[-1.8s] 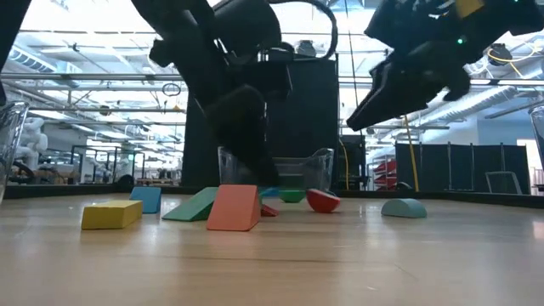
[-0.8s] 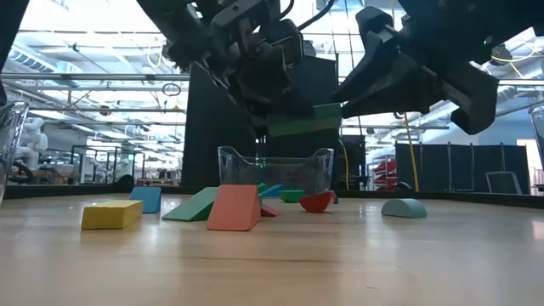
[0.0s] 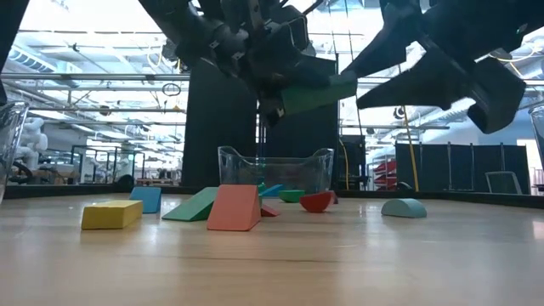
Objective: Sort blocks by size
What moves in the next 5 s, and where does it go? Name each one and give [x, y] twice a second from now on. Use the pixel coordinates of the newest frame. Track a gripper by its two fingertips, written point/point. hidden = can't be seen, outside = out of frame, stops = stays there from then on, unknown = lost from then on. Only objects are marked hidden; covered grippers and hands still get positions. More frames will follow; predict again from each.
long green block: [319, 93] [320, 89] [326, 87] [358, 81] [429, 69] hidden hidden hidden hidden hidden hidden
robot's left gripper: [328, 87]/[328, 72] [329, 82]/[328, 66] [331, 83]/[330, 64] [318, 74]/[317, 47] [289, 54]/[290, 35] [289, 52]/[291, 34] [283, 69]/[287, 54] [282, 72]/[285, 59] stops
robot's right gripper: [357, 100]/[344, 78] [347, 87]/[339, 71] [343, 85]/[340, 79] [365, 62]/[364, 58] [442, 49]/[438, 50] outside outside outside outside outside outside

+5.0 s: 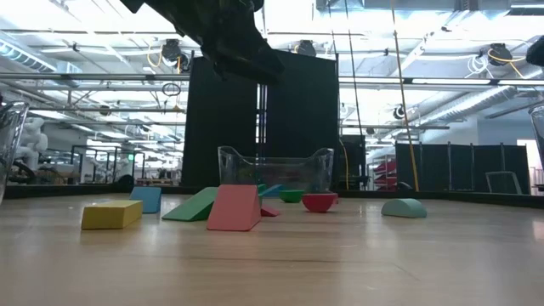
long yellow block: [112, 214] [112, 214] [112, 214] [112, 214] [117, 215] [121, 216] [132, 215] [146, 215] [157, 214] [172, 213] [179, 212]
red slanted block: [260, 208] [260, 208] [260, 208] [260, 208] [260, 208] [260, 208] [260, 208] [260, 208] [261, 208] [326, 202] [376, 197]
green slanted block: [199, 205] [199, 205] [199, 205] [199, 205] [199, 205] [199, 205] [199, 205] [199, 205] [203, 204] [256, 199] [293, 196]
robot's left gripper: [281, 72]/[285, 59] [245, 108]/[248, 98] [179, 140]/[186, 135] [160, 141]/[147, 138] [172, 110]/[131, 109] [149, 194]/[97, 203] [146, 201]/[102, 210] [146, 198]/[112, 204] [158, 193]/[128, 196] [179, 165]/[165, 164] [198, 105]/[192, 102]
robot's right gripper: outside [484, 12]/[473, 24] [401, 52]/[402, 57] [359, 77]/[362, 78] [355, 97]/[357, 95] [354, 96]/[356, 94] [354, 96]/[356, 94] [355, 98]/[356, 96] [356, 99]/[357, 97] [359, 101]/[357, 101] [365, 101]/[360, 100]

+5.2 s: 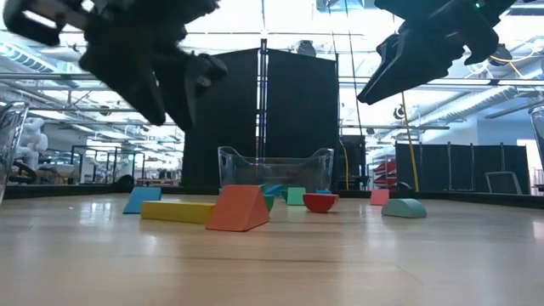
long yellow block: [179, 212] [179, 212] [179, 212] [216, 159] [247, 123] [277, 92] [279, 87] [278, 84] [275, 79] [275, 82] [317, 65]
robot's left gripper: [194, 113]/[170, 106] [203, 189]/[158, 189] [194, 207]/[170, 208] [213, 165]/[201, 163] [273, 95]/[266, 84] [281, 90]/[275, 78] [285, 86]/[278, 73] [282, 79]/[275, 66] [281, 76]/[273, 62] [284, 77]/[276, 63] [286, 75]/[280, 61]
robot's right gripper: [365, 101]/[360, 100] [364, 99]/[359, 99] [364, 99]/[359, 99] [351, 94]/[344, 96] [323, 126]/[317, 115] [306, 96]/[300, 84] [294, 72]/[288, 62] [294, 72]/[290, 66] [296, 77]/[290, 67] [294, 73]/[292, 70] [310, 72]/[308, 68]

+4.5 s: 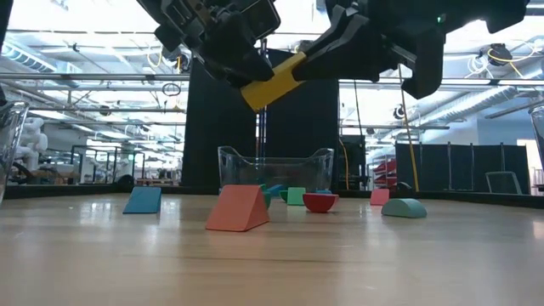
long yellow block: [275, 82] [317, 65] [358, 48] [429, 50] [490, 69] hidden hidden hidden hidden hidden hidden
robot's left gripper: [284, 77]/[276, 63] [286, 75]/[280, 61] [292, 57]/[290, 46] [284, 44]/[282, 34] [280, 62]/[280, 56] [272, 85]/[274, 80] [271, 94]/[273, 90] [269, 102]/[271, 99] [267, 104]/[271, 101] [266, 107]/[269, 104] [264, 109]/[267, 107]
robot's right gripper: [294, 73]/[292, 70] [310, 72]/[308, 68] [370, 36]/[368, 35] [435, 30]/[431, 32] [521, 54]/[513, 60] outside outside outside outside [443, 65]/[431, 67] [386, 131]/[372, 124]

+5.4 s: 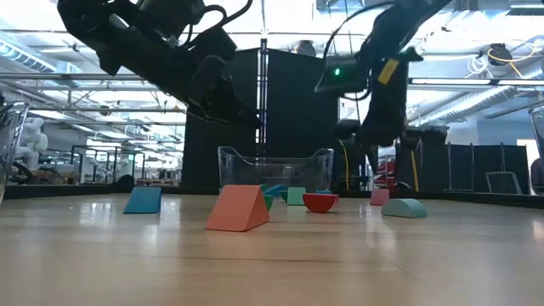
red slanted block: [380, 197] [380, 197] [380, 197] [382, 197] [358, 184] [320, 162] [301, 144] [293, 138] [292, 137] [294, 138] [311, 99]
robot's left gripper: [260, 116]/[262, 114] [260, 116]/[263, 114] [260, 116]/[263, 114] [260, 116]/[263, 114] [260, 116]/[262, 114] [260, 117]/[260, 119] [267, 104]/[264, 110] [277, 94]/[271, 104] [292, 108]/[288, 118] [287, 117]/[286, 121] [283, 107]/[283, 109]
robot's right gripper: [394, 176]/[377, 173] [392, 190]/[366, 186] [392, 194]/[368, 191] [396, 205]/[375, 203] [373, 196]/[360, 193] [326, 161]/[316, 164] [306, 147]/[298, 152] [298, 142]/[289, 147] [297, 142]/[288, 147] [298, 142]/[289, 147] [314, 110]/[305, 117]

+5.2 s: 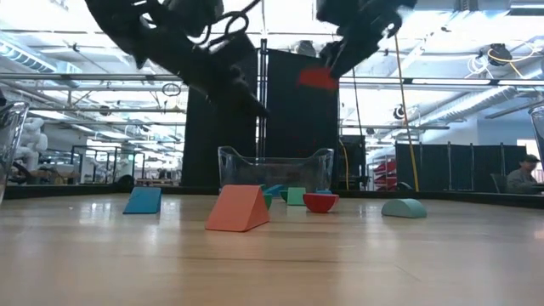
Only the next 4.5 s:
red slanted block: [319, 79] [353, 132] [377, 199] [371, 202] [369, 201] [361, 197] [342, 179] [321, 140] [310, 125] [301, 114]
red half-round block: [319, 202] [319, 202] [319, 202] [319, 202] [319, 202] [318, 202] [311, 202] [305, 202] stops
pale teal half-round block: [404, 208] [404, 208] [407, 209] [410, 209] [413, 209] [419, 209] stops
robot's left gripper: [269, 107]/[270, 108] [263, 102]/[264, 102] [278, 85]/[279, 85] [277, 86]/[279, 84] [277, 87]/[278, 85] [277, 87]/[278, 86] [275, 94]/[275, 93] [289, 111]/[287, 111] [296, 108]/[299, 110] [301, 102]/[302, 102]
robot's right gripper: [330, 79]/[322, 85] [340, 65]/[335, 70] [359, 121]/[355, 126] [388, 160]/[374, 164] [382, 203]/[360, 201] [381, 211]/[367, 209] [348, 186]/[346, 186] [324, 142]/[324, 142] [313, 129]/[312, 129] [307, 123]/[306, 122]

